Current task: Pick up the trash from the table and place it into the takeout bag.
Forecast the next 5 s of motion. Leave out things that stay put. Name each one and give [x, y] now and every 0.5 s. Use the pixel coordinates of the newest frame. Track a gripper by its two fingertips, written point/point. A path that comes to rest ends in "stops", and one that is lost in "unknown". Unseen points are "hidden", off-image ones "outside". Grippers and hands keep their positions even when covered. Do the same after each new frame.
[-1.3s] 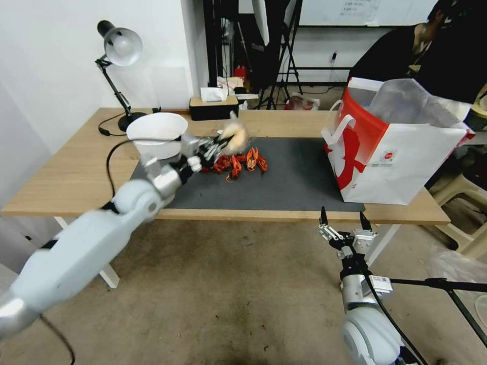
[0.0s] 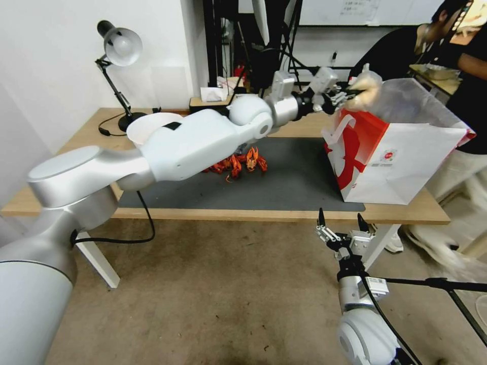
bun in clear plastic wrapper: [364, 89] [385, 99] [399, 106] hidden hidden hidden hidden hidden hidden hidden hidden
robot's left gripper: [362, 89]/[363, 90] [392, 98]/[393, 99] [393, 100]/[398, 107] [384, 88]/[402, 109] [350, 65]/[381, 82] [289, 72]/[319, 79] [239, 89]/[266, 93] [202, 107]/[228, 110] [177, 135]/[204, 138] [150, 154]/[180, 157] [136, 174]/[167, 177]

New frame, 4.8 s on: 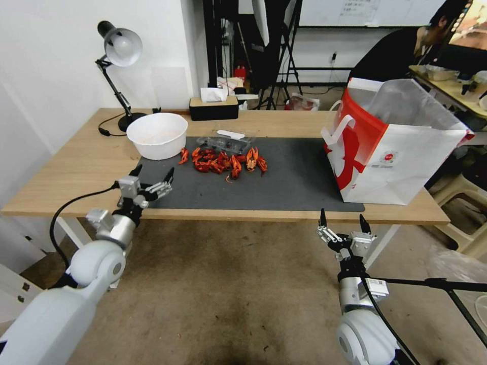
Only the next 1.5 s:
robot's left gripper: [142, 167]/[172, 170] [128, 184]/[161, 186] [121, 203]/[154, 205] [120, 209]/[154, 210]

